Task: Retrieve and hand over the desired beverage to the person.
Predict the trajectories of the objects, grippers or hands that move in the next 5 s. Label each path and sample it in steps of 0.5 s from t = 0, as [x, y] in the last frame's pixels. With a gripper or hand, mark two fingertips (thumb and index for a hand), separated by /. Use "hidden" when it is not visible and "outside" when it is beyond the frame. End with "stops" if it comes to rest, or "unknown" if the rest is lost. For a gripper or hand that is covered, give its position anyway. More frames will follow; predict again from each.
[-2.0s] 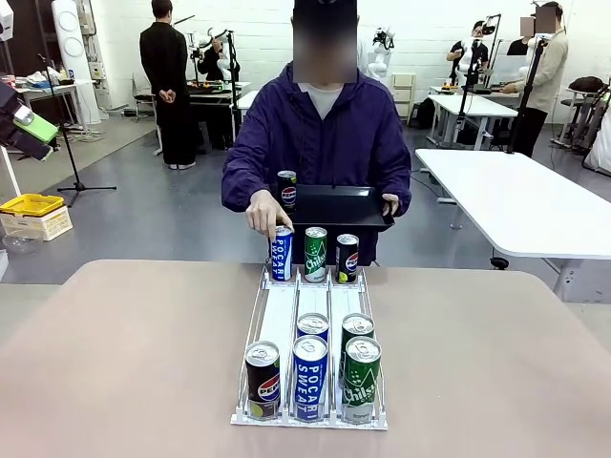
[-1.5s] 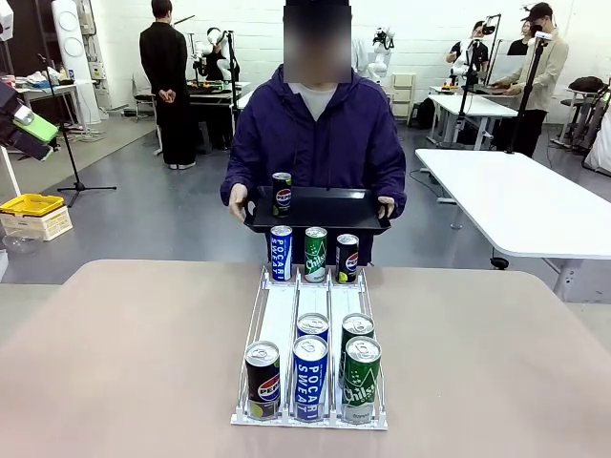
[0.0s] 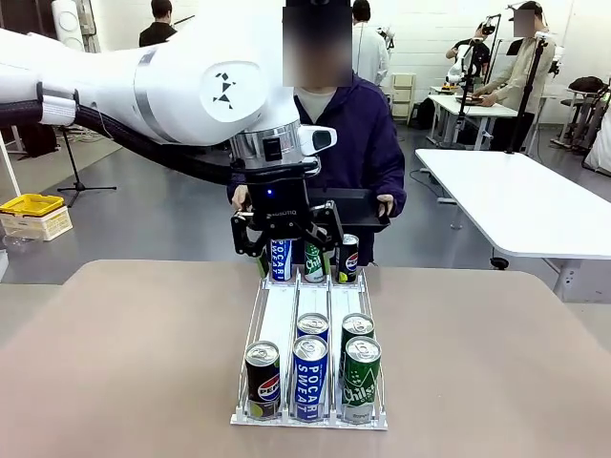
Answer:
robot's left gripper: [325, 272]/[269, 275] [327, 273]/[270, 276] [328, 312]/[271, 307] [334, 338]/[276, 336] [333, 347]/[276, 343] [336, 351]/[279, 346] [337, 353]/[280, 347] [337, 352]/[281, 347] [337, 351]/[281, 346] [315, 359]/[305, 358] [311, 360]/[311, 360]

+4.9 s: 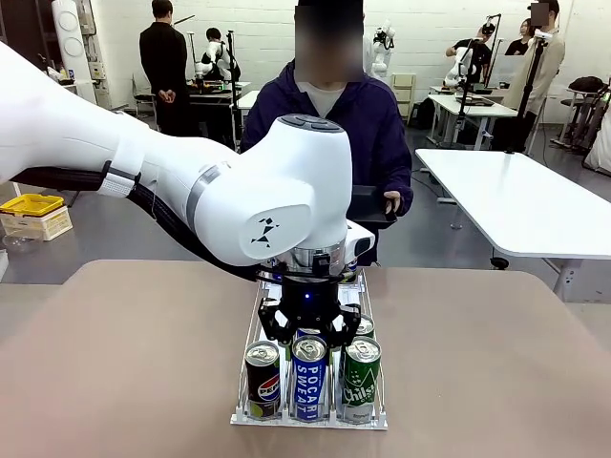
blue Pocari Sweat can: [308, 379] [306, 360] [296, 285] [305, 236] [310, 229] [312, 227] [313, 226] [316, 214] [322, 190] [319, 183] [319, 204]
blue Pocari Sweat can: [311, 352] [311, 359] [310, 375] stops
black serving tray: [324, 207] [324, 206] [323, 205] [319, 197] [315, 207] [312, 222] [310, 231] [308, 233] stops
black Pepsi can: hidden hidden [286, 188] [282, 180] [275, 187] [267, 199] [262, 208] stops
hand on the left: outside [248, 200]/[256, 208] [249, 193]/[255, 202] [242, 187]/[253, 196] [229, 196]/[242, 207] [216, 209]/[230, 224] [206, 220]/[222, 235] stops
hand on the right: [384, 195]/[387, 213] [384, 194]/[387, 212] [384, 192]/[387, 210] [386, 186]/[389, 203] [396, 198]/[393, 213] [409, 214]/[397, 229] [412, 223]/[396, 238] stops
robot's left gripper: [313, 360]/[309, 360] [325, 358]/[290, 354] [316, 256]/[274, 253] [327, 206]/[285, 204] [334, 194]/[293, 193] [334, 197]/[294, 195] [334, 197]/[294, 195] [334, 197]/[294, 195] [341, 167]/[304, 166] [336, 164]/[305, 162] [335, 186]/[307, 185]

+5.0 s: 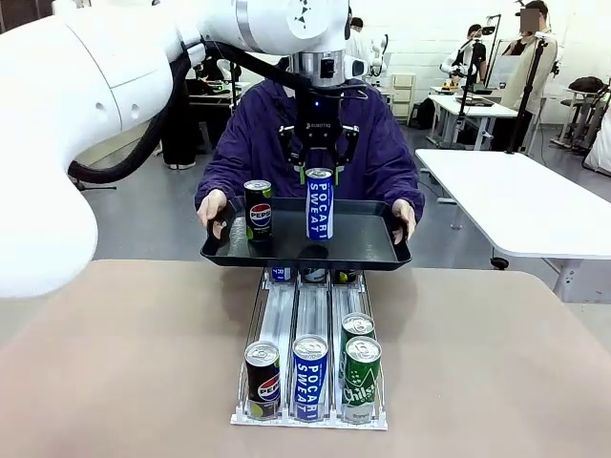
blue Pocari Sweat can: [319, 204] [321, 210] [321, 213] [320, 217] [319, 219] [320, 219] [322, 205] [325, 187] [339, 171] [389, 170] [436, 169]
black serving tray: [305, 234] [305, 233] [305, 233] [303, 235] [303, 237] [305, 237] [307, 223] [311, 206] [327, 191] [376, 190] [421, 188]
black Pepsi can: [258, 211] [257, 209] [257, 209] [256, 212] [256, 214] [258, 214] [261, 201] [266, 184] [287, 170] [344, 174] [402, 177]
hand on the left: [203, 223]/[219, 238] [203, 222]/[218, 237] [202, 222]/[218, 237] [202, 224]/[217, 239] [202, 224]/[218, 239] [204, 225]/[220, 239] [208, 214]/[224, 226] [215, 200]/[230, 209] [242, 187]/[253, 194] [309, 187]/[317, 200] [378, 188]/[383, 204]
hand on the right: [411, 226]/[395, 242] [411, 225]/[395, 241] [411, 225]/[395, 241] [409, 227]/[393, 244] [409, 228]/[392, 245] [409, 228]/[393, 245] [409, 215]/[393, 230] [405, 197]/[391, 212] [401, 178]/[394, 194] [423, 171]/[427, 185] [437, 163]/[451, 175]
robot's left gripper: [335, 186]/[307, 185] [337, 191]/[310, 191] [337, 193]/[309, 193] [335, 197]/[308, 196] [335, 199]/[305, 198] [342, 195]/[297, 193] [344, 181]/[299, 179] [298, 105]/[254, 102] [191, 154]/[155, 150] [174, 218]/[135, 209] [170, 217]/[131, 209]

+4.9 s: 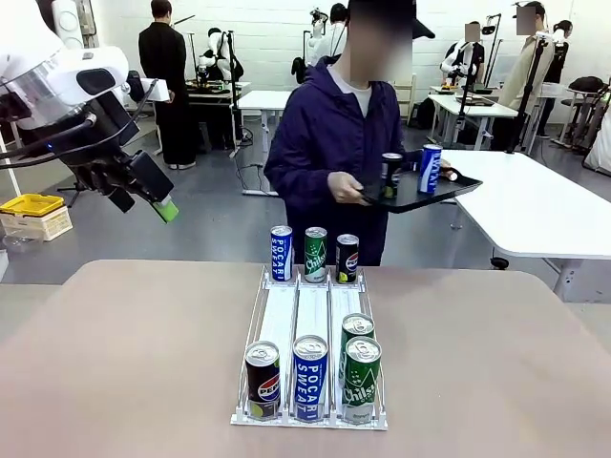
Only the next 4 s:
blue Pocari Sweat can: [430, 170] [463, 166] [490, 172] [518, 182] [537, 192] stops
black serving tray: [415, 189] [444, 185] [480, 190] [513, 201] [531, 211] stops
black Pepsi can: [390, 177] [448, 177] [494, 185] [526, 197] [547, 206] stops
hand on the left: [363, 187]/[368, 204] [441, 193]/[439, 202] [504, 208]/[498, 216] [542, 221]/[536, 232] [567, 233]/[560, 244] stops
hand on the right: [440, 165]/[453, 178] [425, 156]/[445, 160] [435, 164]/[459, 168] [465, 173]/[485, 178] [485, 182]/[504, 186] [486, 184]/[504, 187] stops
robot's left gripper: [171, 217]/[132, 209] [170, 218]/[131, 209] [81, 168]/[67, 169] [5, 147]/[6, 153] stops

